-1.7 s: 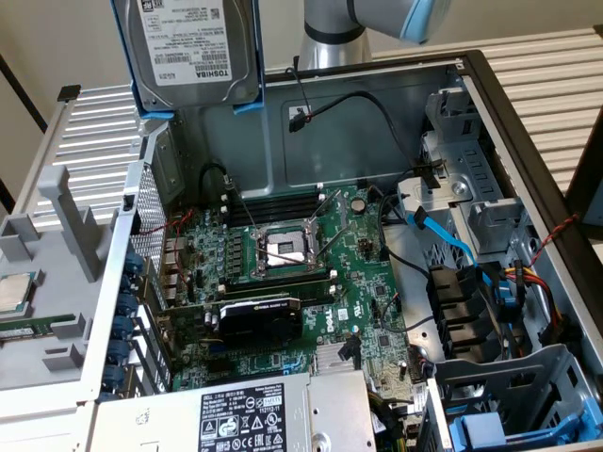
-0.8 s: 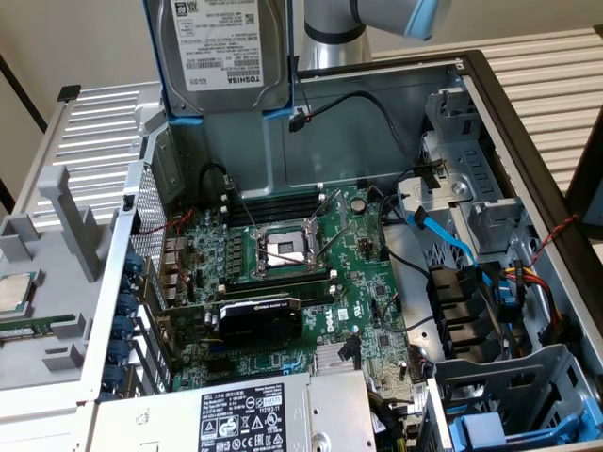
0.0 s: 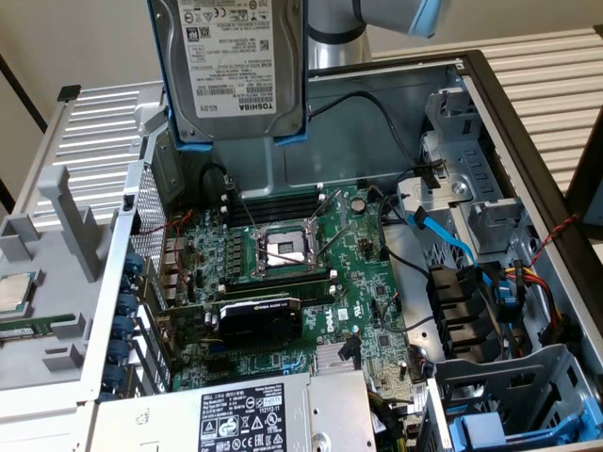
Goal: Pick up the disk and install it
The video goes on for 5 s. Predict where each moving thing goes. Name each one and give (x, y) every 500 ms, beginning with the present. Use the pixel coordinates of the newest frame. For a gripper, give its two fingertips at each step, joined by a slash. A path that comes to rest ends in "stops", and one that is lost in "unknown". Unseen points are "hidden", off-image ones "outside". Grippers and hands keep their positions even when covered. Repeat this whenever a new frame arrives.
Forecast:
hard disk in blue caddy: (230, 30) (246, 44) (267, 54) (295, 59) (322, 64) (350, 70) (376, 80) (402, 90) (429, 101) (461, 107) (483, 113)
black robot gripper: outside outside (226, 16)/(227, 4) (256, 21)/(256, 8) (286, 27)/(286, 13) (317, 33)/(315, 17) (347, 44)/(344, 27) (378, 54)/(373, 37) (408, 65)/(402, 47) (442, 72)/(435, 54) (466, 79)/(457, 60)

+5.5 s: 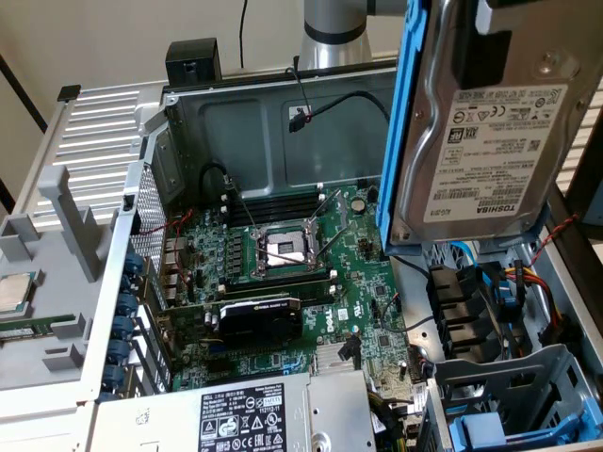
hard disk in blue caddy: (497, 119) (525, 130) (550, 139) (568, 143) (581, 149) (586, 156) (591, 162) (596, 169) (598, 179) (594, 193) (590, 209)
black robot gripper: (481, 86)/(472, 67) (513, 98)/(502, 78) (543, 108)/(530, 88) (563, 112)/(549, 92) (578, 117)/(564, 97) (585, 125)/(572, 105) (592, 133)/(580, 113) (599, 141)/(588, 121) (601, 152)/(591, 131) (601, 170)/(588, 148) (600, 192)/(585, 169)

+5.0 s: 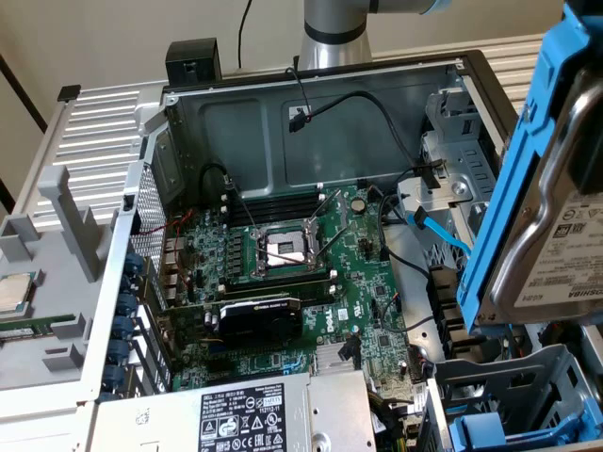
hard disk in blue caddy: (590, 209) (587, 228) (585, 248) (580, 263) (574, 276) (568, 288) (563, 292) (558, 290) (554, 290) (551, 297) (549, 301)
black robot gripper: (600, 192)/(585, 169) (600, 216)/(585, 192) (598, 239)/(583, 216) (594, 258)/(579, 234) (587, 274)/(573, 250) (579, 288)/(566, 265) (574, 293)/(561, 269) (568, 288)/(556, 265) (564, 288)/(552, 265) (562, 296)/(549, 273) (559, 301)/(547, 278)

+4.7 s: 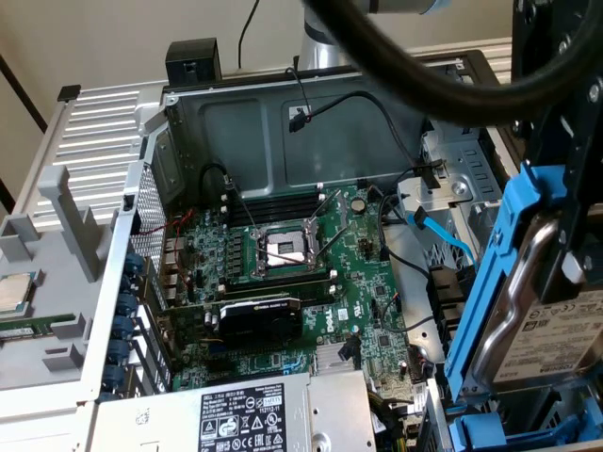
hard disk in blue caddy: (550, 299) (548, 302) (546, 303) (544, 302) (543, 302) (541, 301) (540, 302) (539, 302) stops
black robot gripper: (561, 299)/(548, 276) (558, 302)/(545, 279) (555, 304)/(543, 280) (553, 303)/(541, 280) (551, 303)/(540, 279) (550, 302)/(538, 279) (548, 303)/(537, 280) (547, 304)/(536, 281) (545, 306)/(533, 282) stops

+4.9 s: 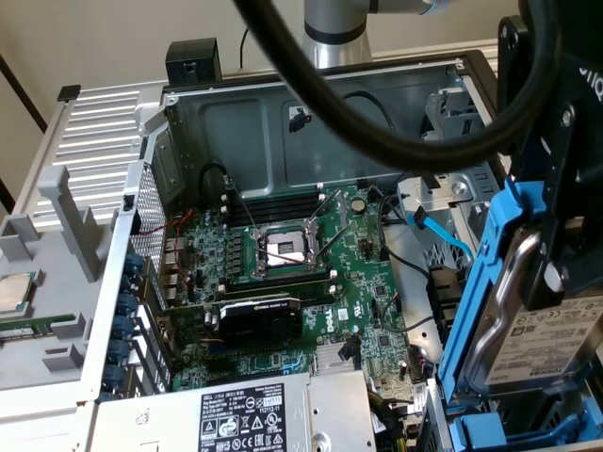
hard disk in blue caddy: (536, 304) (534, 307) (533, 309) (531, 311) (530, 314) (504, 391) (494, 422) stops
black robot gripper: (544, 307)/(532, 283) (540, 310)/(530, 287) (540, 313)/(529, 290) (539, 315)/(529, 292) (537, 319)/(527, 296) (538, 325)/(517, 272) (539, 328)/(514, 263) (539, 328)/(514, 263) (541, 327)/(515, 263) (544, 326)/(517, 263) (558, 317)/(530, 255)

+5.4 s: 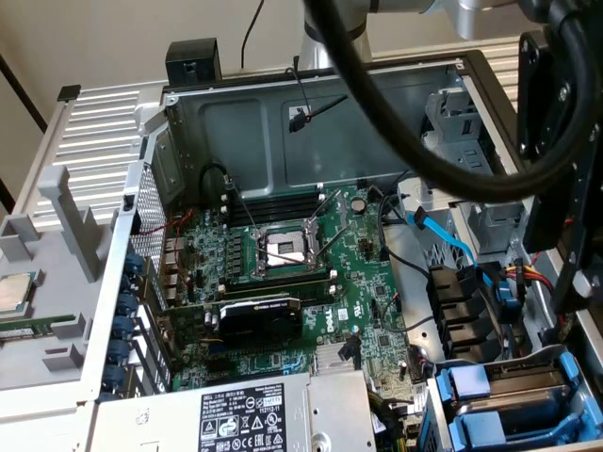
black robot gripper: (570, 310)/(540, 250) (584, 300)/(557, 242) (598, 291)/(574, 235) (601, 287)/(580, 232) (601, 288)/(577, 232) (599, 282)/(565, 223) (584, 289)/(555, 227) (566, 295)/(541, 232) (546, 300)/(526, 237) (540, 308)/(522, 246) (535, 314)/(518, 252)

